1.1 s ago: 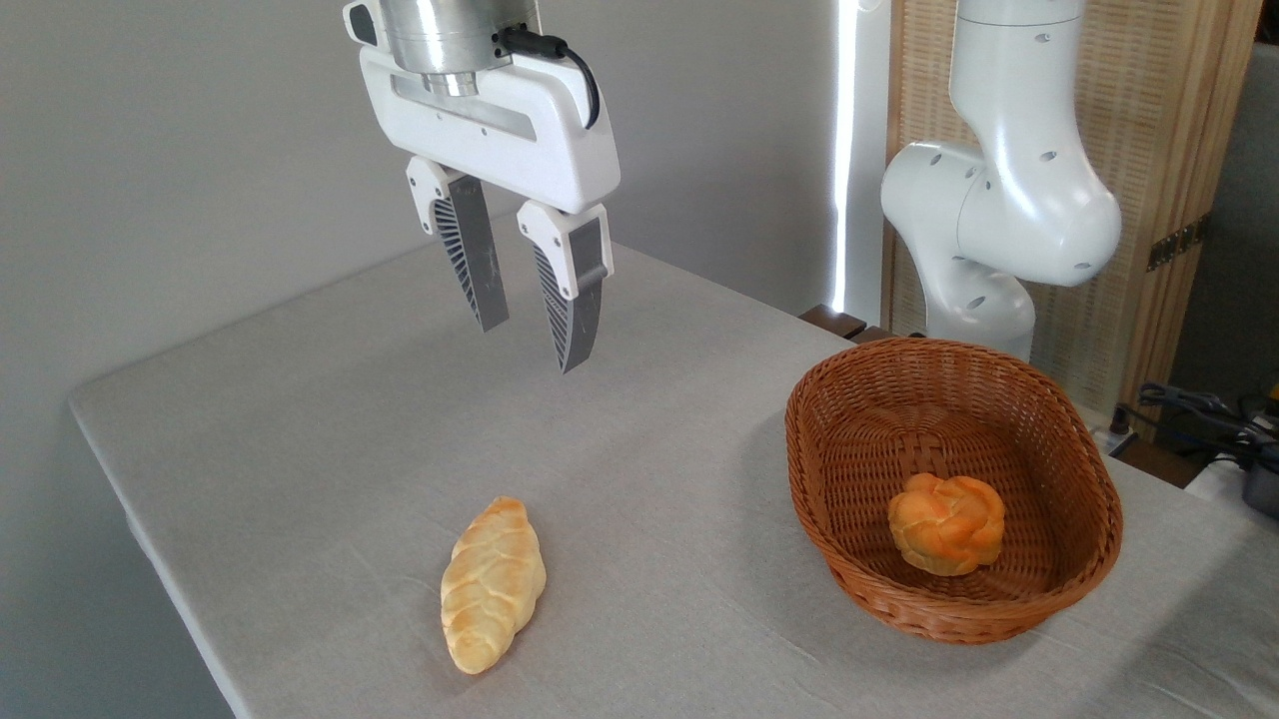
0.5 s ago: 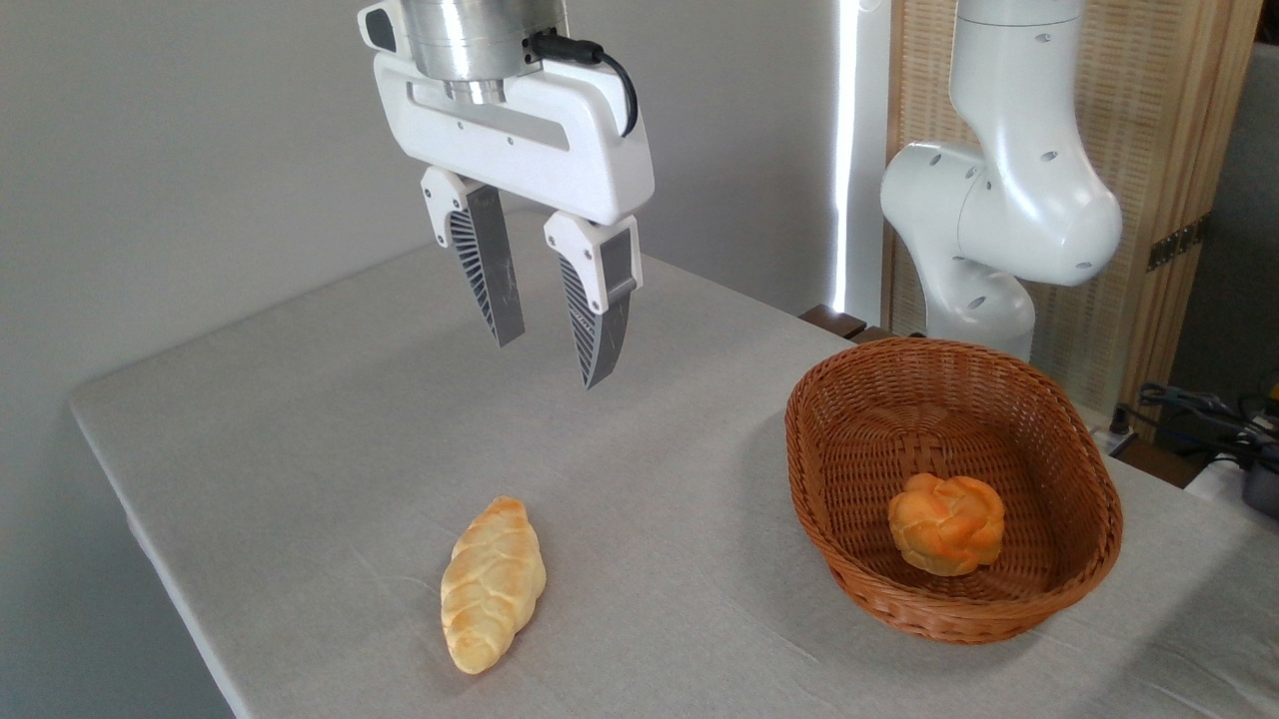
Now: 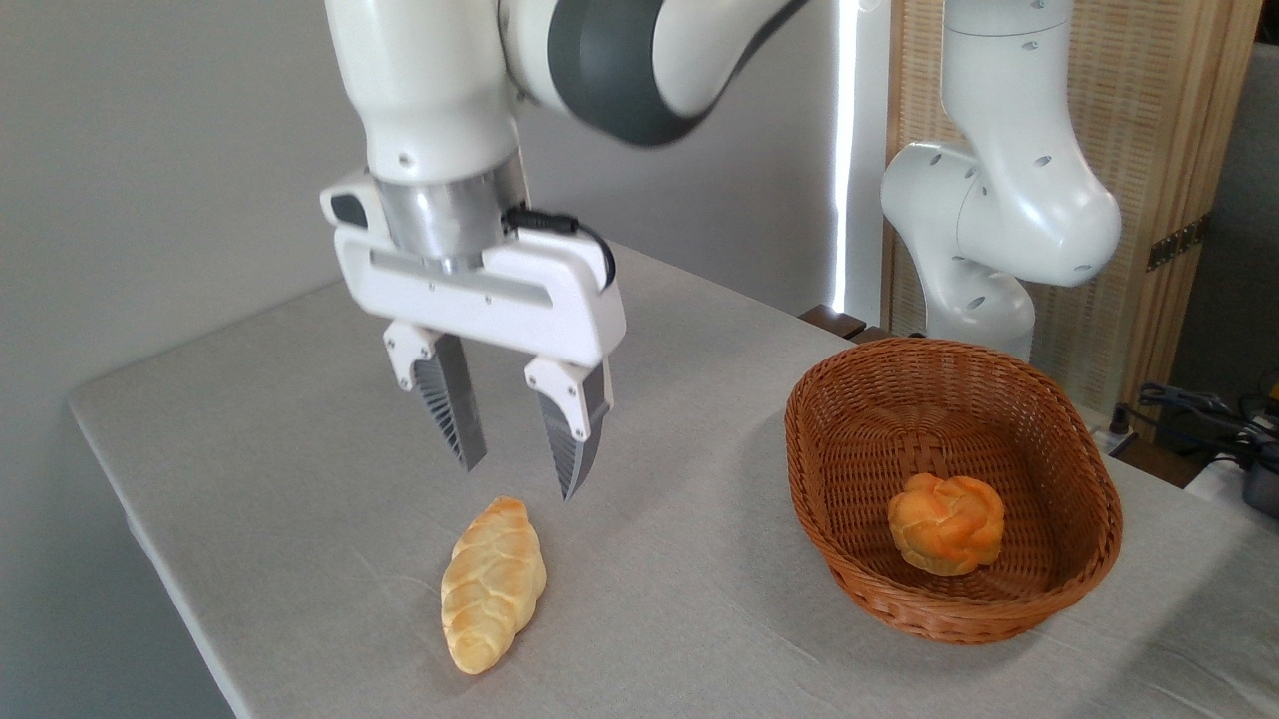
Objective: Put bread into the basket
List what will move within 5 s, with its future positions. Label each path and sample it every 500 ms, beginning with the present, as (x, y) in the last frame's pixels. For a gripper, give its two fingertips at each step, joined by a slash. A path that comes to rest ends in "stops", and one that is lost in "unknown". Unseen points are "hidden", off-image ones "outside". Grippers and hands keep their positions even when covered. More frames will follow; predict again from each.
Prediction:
long braided bread loaf: (492, 585) (491, 584) (490, 584) (490, 581) (490, 576) (517, 465) (700, 322) (843, 297) (877, 337) (899, 437) (893, 437)
white gripper with gray fingers: (476, 465)/(572, 493) (466, 511)/(558, 537) (457, 558)/(544, 581) (456, 582)/(533, 604) (467, 573)/(525, 595) (497, 455)/(541, 480) (683, 323)/(718, 344) (826, 303)/(857, 327) (848, 324)/(876, 358) (772, 306)/(810, 357) (542, 290)/(595, 338)

